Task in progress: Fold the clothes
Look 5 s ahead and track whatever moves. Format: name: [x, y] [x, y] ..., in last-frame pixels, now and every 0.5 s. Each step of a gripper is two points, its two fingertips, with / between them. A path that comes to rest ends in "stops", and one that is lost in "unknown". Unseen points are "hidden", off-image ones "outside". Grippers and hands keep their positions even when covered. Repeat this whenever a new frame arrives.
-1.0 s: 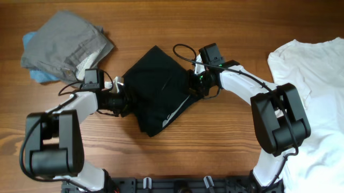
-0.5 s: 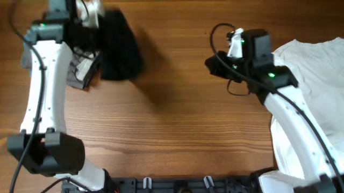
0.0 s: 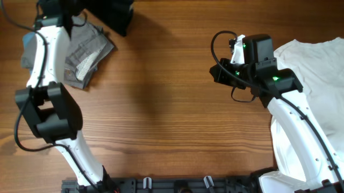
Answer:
black folded garment: [109, 10] [73, 32] [69, 37] [67, 41] stops
robot's left gripper: outside [52, 39]/[52, 38] [29, 48]/[36, 39] [57, 27]/[58, 27] [50, 33]/[65, 28] [46, 50]/[85, 51] [46, 50]/[85, 51] [46, 50]/[85, 51] [60, 33]/[101, 43] [89, 88]/[123, 100] [107, 100]/[134, 111]
robot's right gripper: [211, 70]/[213, 71] [211, 71]/[213, 71] [212, 72]/[214, 72] [212, 73]/[215, 74] [234, 62]/[240, 62] [249, 95]/[279, 94] [242, 102]/[273, 94] [230, 103]/[254, 99] stops

